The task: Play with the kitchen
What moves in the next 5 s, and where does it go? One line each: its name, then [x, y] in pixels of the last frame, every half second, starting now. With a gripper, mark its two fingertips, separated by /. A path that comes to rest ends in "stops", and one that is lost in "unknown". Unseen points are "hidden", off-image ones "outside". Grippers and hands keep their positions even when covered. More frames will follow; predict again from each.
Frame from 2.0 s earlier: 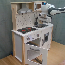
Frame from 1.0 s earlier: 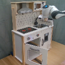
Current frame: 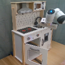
gripper: [44, 28]/[50, 30] [45, 32]/[51, 33] [46, 34]/[53, 36] [47, 35]/[53, 37] [46, 38]/[52, 39] [44, 40]/[50, 41] [43, 41]/[49, 42] [41, 43]/[46, 44] [39, 45]/[44, 47] [38, 47]/[42, 50] [38, 47]/[41, 51]

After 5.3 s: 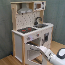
white oven door with window: [36, 57] [36, 57] [36, 57] [36, 57] [36, 57] [36, 57] [36, 57] [36, 57] [36, 56] [37, 55] [36, 53]
gripper: [38, 48]/[41, 52] [39, 49]/[40, 54] [39, 50]/[40, 55] [40, 51]/[40, 56] [40, 52]/[41, 57] [41, 52]/[41, 58] [42, 53]/[41, 59] [41, 54]/[41, 60] [42, 53]/[41, 59] [43, 51]/[42, 57] [44, 48]/[42, 53]

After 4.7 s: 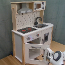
white oven door with window: [37, 54] [36, 53] [34, 51] [33, 50] [33, 50] stops
gripper: [43, 50]/[42, 55] [43, 46]/[42, 51] [42, 42]/[41, 47] [41, 40]/[40, 44] [40, 41]/[39, 45] [41, 40]/[40, 45] [42, 39]/[41, 44] [42, 39]/[41, 43] [41, 37]/[41, 42] [39, 36]/[40, 41] [37, 36]/[38, 40]

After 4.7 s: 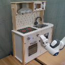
gripper: [39, 36]/[39, 40] [37, 36]/[38, 40] [35, 36]/[36, 39] [33, 37]/[35, 40] [32, 38]/[33, 41] [30, 38]/[32, 42] [29, 37]/[30, 41] [28, 36]/[29, 41] [28, 39]/[28, 39] stops

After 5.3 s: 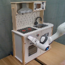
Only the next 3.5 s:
gripper: [28, 39]/[28, 39] [28, 39]/[28, 39] [28, 39]/[28, 39] [28, 39]/[28, 39] [29, 39]/[29, 39] [29, 39]/[29, 39] [27, 40]/[31, 38] [29, 41]/[32, 40]

